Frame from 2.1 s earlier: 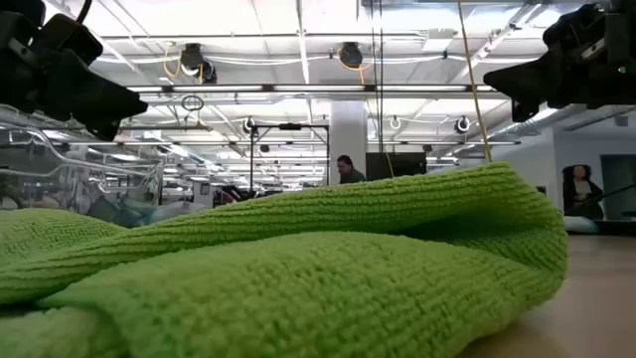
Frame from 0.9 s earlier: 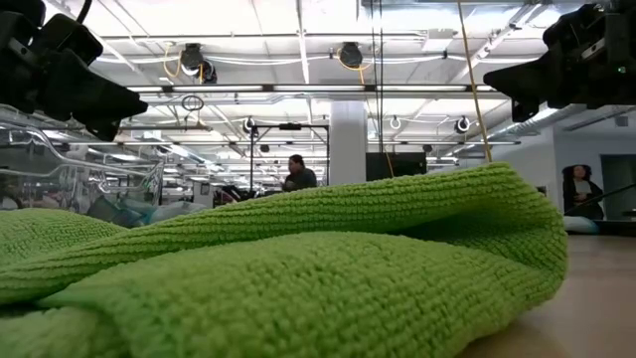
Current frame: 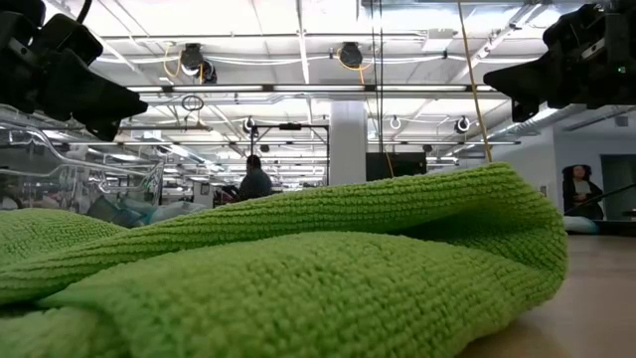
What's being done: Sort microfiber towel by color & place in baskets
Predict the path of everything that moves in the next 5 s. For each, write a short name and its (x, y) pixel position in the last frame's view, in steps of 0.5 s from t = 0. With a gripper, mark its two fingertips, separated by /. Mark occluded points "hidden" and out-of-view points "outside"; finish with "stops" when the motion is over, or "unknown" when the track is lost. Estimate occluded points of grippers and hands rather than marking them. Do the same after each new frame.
light blue towel with teal trim: hidden hidden hidden hidden hidden hidden hidden hidden (406, 185) (431, 171) (422, 160)
robot's left gripper: (147, 108)/(139, 100) (147, 108)/(139, 100) (147, 108)/(139, 100) (147, 108)/(139, 100) (147, 108)/(139, 100) (147, 108)/(139, 100) (147, 108)/(139, 100) (161, 44)/(155, 32) outside outside (327, 44)/(338, 27)
robot's right gripper: (481, 84)/(481, 84) (485, 61)/(485, 61) (429, 105)/(429, 105) (390, 182)/(390, 182) (407, 211)/(393, 205) (411, 240)/(395, 228) (397, 232)/(388, 225) (400, 168)/(400, 168) (401, 109)/(401, 109) (388, 83)/(388, 83) (383, 73)/(383, 73)

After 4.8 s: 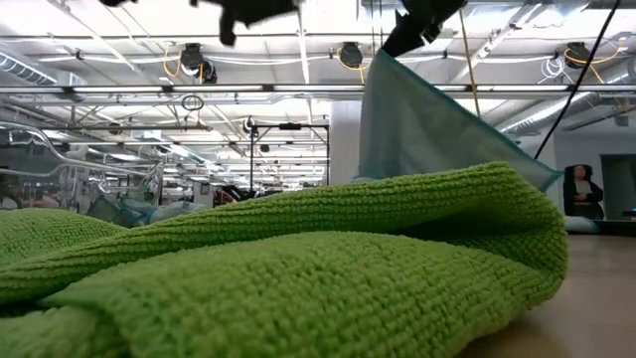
light blue towel with teal trim: (437, 159) (399, 161) (401, 159) (396, 149) (386, 134) (381, 121) (353, 80) (313, 55) (320, 80) (318, 92) (288, 114)
robot's left gripper: (302, 9)/outside (364, 72)/(391, 45) (386, 127)/(417, 107) (385, 142)/(415, 125) (397, 152)/(419, 144) (377, 120)/(377, 120) (320, 1)/(321, 1) outside outside outside outside
robot's right gripper: (377, 66)/(377, 66) (380, 68)/(380, 68) (378, 59)/(378, 59) (371, 35)/(371, 35) (378, 4)/(378, 4) (378, 5)/(378, 5) outside outside outside outside (374, 26)/(374, 26)

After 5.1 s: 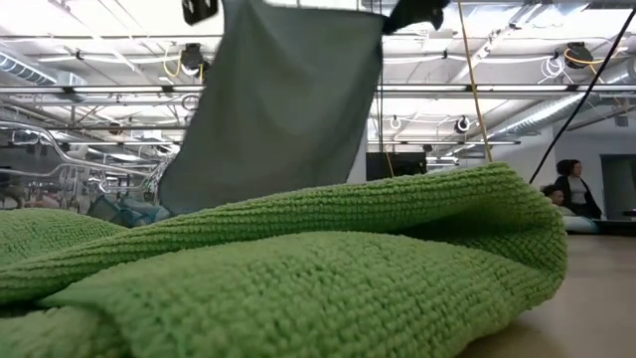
light blue towel with teal trim: (280, 119) (323, 124) (343, 129) (318, 149) (278, 179) (270, 194) (260, 212) stops
robot's left gripper: outside (229, 2)/outside outside (212, 9)/(212, 6) (150, 152)/(151, 151) (210, 155)/(210, 155) (189, 213)/(190, 213) (173, 217)/(174, 217) (152, 207)/(165, 206) (192, 162)/(206, 159) (196, 209)/(222, 206)
robot's right gripper: (383, 36)/(383, 36) (477, 49)/(477, 49) (581, 76)/(581, 76) (529, 100)/(527, 101) (455, 144)/(455, 144) (430, 173)/(429, 173) (407, 198)/(407, 198) (397, 219)/(394, 215) (402, 181)/(394, 175) (398, 197)/(386, 193) (408, 198)/(394, 196)

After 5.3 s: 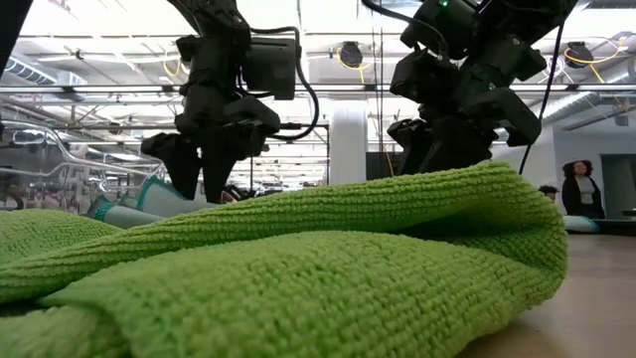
robot's left gripper: (189, 207)/(214, 202) (200, 205)/(201, 205) (181, 181)/(181, 181) (201, 185)/(201, 185) (185, 180)/(199, 177) (195, 172)/(216, 162) (143, 241)/(162, 237) (140, 245)/(159, 241) (192, 170)/(207, 156) (214, 176)/(221, 167) (197, 170)/(202, 164)
robot's right gripper: (408, 198)/(394, 197) (408, 199)/(394, 197) (404, 200)/(391, 198) (397, 201)/(387, 198) (386, 216)/(383, 214) (354, 218)/(353, 214) (373, 238)/(371, 234) (423, 231)/(418, 224) (405, 169)/(396, 167) (430, 235)/(417, 232) (425, 210)/(416, 200)

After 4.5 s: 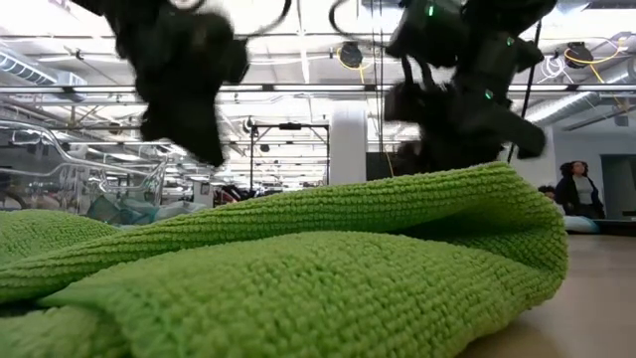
robot's left gripper: (214, 176)/(221, 167) (197, 170)/(202, 164) (195, 163)/(196, 157) (201, 154)/(201, 148) (203, 154)/(205, 148) (190, 153)/(191, 146) (206, 131)/(207, 116) (202, 131)/(203, 118) (218, 138)/(222, 127) (206, 149)/(211, 140) (237, 137)/(245, 128)
robot's right gripper: (430, 235)/(417, 232) (425, 210)/(416, 200) (337, 199)/(336, 200) (450, 252)/(433, 243) (373, 222)/(364, 218) (521, 253)/(493, 253) (383, 222)/(378, 221) (505, 231)/(483, 229) (407, 201)/(407, 198) (382, 241)/(384, 239) (288, 143)/(291, 146)

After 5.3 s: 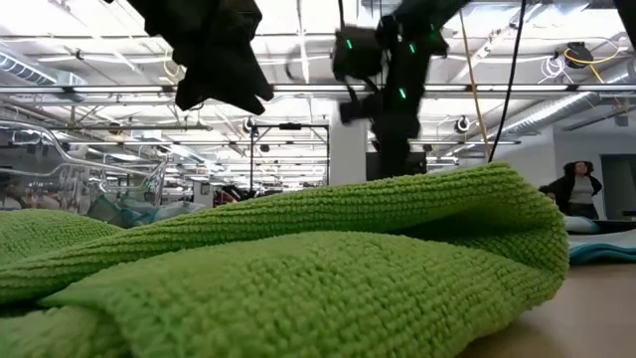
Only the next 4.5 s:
light blue towel with teal trim: (507, 247) (501, 243) (492, 237) (492, 237) hidden hidden hidden hidden hidden hidden
green microfiber towel: (293, 268) (293, 268) (293, 268) (293, 268) (292, 269) (280, 271) stops
robot's left gripper: (265, 112)/(273, 99) (285, 112)/(294, 97) (345, 129)/(355, 117) (354, 195)/(364, 187) (248, 240)/(255, 241) (243, 132)/(249, 124) (223, 135)/(228, 124) (204, 143)/(208, 133) (234, 121)/(240, 101) (263, 106)/(273, 89)
robot's right gripper: (383, 198)/(384, 196) (396, 231)/(396, 227) (373, 174)/(369, 170) (468, 199)/(443, 198) (424, 202)/(395, 199) (456, 130)/(417, 130) (393, 201)/(366, 196) (365, 263)/(357, 254) (397, 197)/(382, 191) (466, 238)/(438, 230)

